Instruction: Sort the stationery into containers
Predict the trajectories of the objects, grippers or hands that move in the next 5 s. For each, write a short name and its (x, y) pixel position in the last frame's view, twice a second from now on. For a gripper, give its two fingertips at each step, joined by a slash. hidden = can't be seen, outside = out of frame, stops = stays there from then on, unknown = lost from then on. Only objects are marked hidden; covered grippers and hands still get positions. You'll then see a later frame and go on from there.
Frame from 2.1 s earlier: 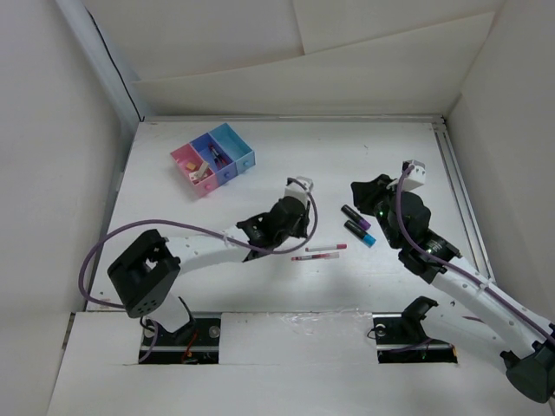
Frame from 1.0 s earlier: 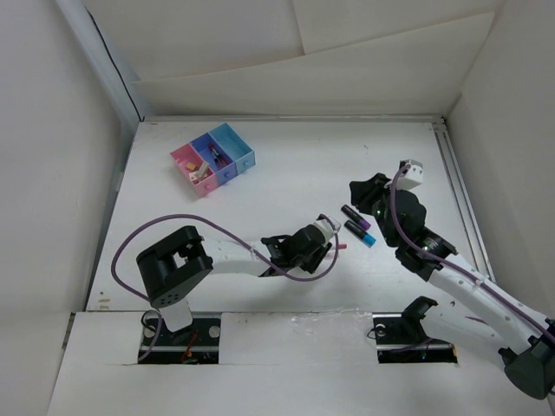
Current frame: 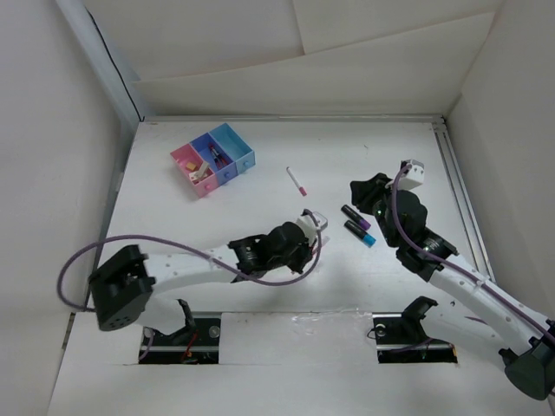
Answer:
red pen with clear cap: (314, 250) hidden hidden (218, 158) (218, 158) hidden (218, 158) stops
left gripper: (307, 250)/(304, 263) (260, 204)/(262, 212) (207, 155)/(214, 158) (208, 151)/(215, 155) (218, 154)/(226, 155) (245, 166)/(257, 162) (286, 181)/(299, 174) (291, 183)/(304, 176) (293, 185)/(303, 178) (294, 187)/(299, 184) (281, 196)/(287, 192)

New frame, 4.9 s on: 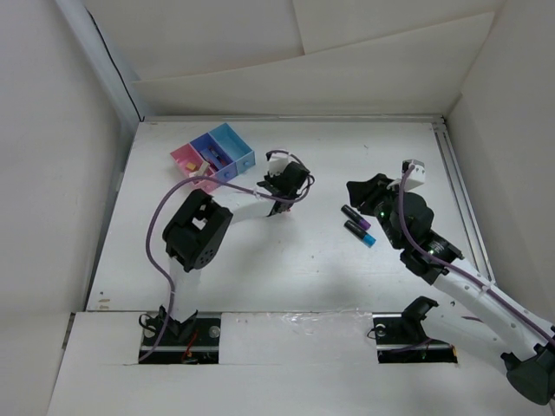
white pen with pink cap: hidden hidden (219, 151) hidden hidden (212, 162) stops
left gripper: (284, 198)/(290, 195) (250, 175)/(255, 171) (215, 151)/(220, 148) (224, 157)/(233, 152) (234, 163)/(245, 157) (310, 215)/(323, 207) (346, 239)/(358, 229) (354, 242)/(366, 230) (358, 242)/(370, 231) (357, 241)/(369, 231) (353, 238)/(363, 229)
right gripper: (347, 183)/(351, 204) (346, 184)/(351, 204) (345, 185)/(350, 205) (347, 183)/(352, 204) (349, 182)/(353, 203) (364, 179)/(365, 201) (378, 179)/(376, 202) (389, 181)/(386, 206) (394, 184)/(391, 209) (392, 184)/(389, 209) (383, 185)/(381, 209)

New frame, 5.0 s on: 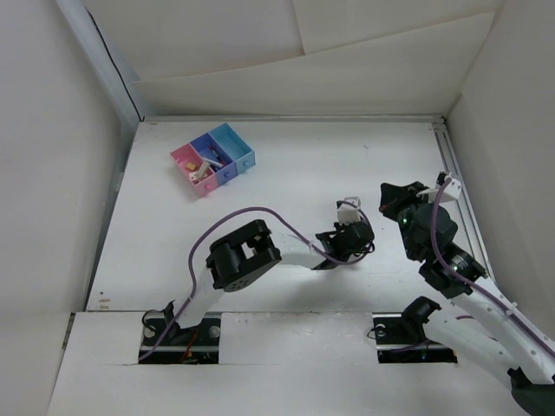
black highlighter with blue cap: hidden hidden hidden hidden hidden (240, 124) (236, 138) (235, 147) stops
left gripper: (353, 238)/(362, 229) (351, 235)/(359, 226) (349, 231)/(357, 223) (336, 223)/(344, 216) (303, 203)/(311, 195) (249, 143)/(257, 136) (232, 141)/(240, 134) (229, 148)/(241, 140) (308, 191)/(321, 181) (347, 217)/(361, 207) (351, 221)/(365, 210)
right gripper: (382, 185)/(381, 209) (379, 184)/(378, 208) (376, 184)/(377, 207) (375, 184)/(376, 206) (375, 183)/(376, 206) (369, 184)/(371, 206) (366, 185)/(368, 206) (366, 184)/(368, 206) (383, 181)/(383, 207) stops

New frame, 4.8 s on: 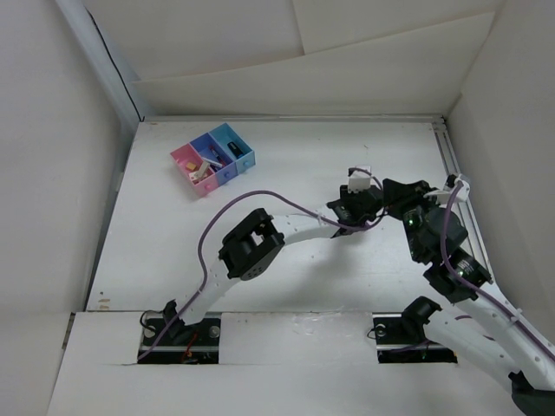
black highlighter with purple cap: (356, 218) hidden hidden hidden hidden hidden hidden hidden hidden hidden (231, 152)
left gripper: (351, 220)/(365, 210) (351, 222)/(364, 211) (351, 223)/(364, 213) (351, 225)/(364, 215) (355, 226)/(365, 217) (353, 222)/(360, 214) (266, 162)/(274, 155) (243, 152)/(251, 145) (227, 145)/(239, 138) (224, 126)/(244, 134) (216, 146)/(240, 163)
right gripper: (384, 180)/(383, 206) (379, 181)/(378, 206) (373, 182)/(373, 205) (366, 184)/(367, 205) (363, 183)/(365, 205) (363, 183)/(365, 205) (361, 184)/(363, 205) (359, 184)/(361, 206) (357, 184)/(360, 206) (355, 183)/(358, 206) (348, 182)/(352, 205)

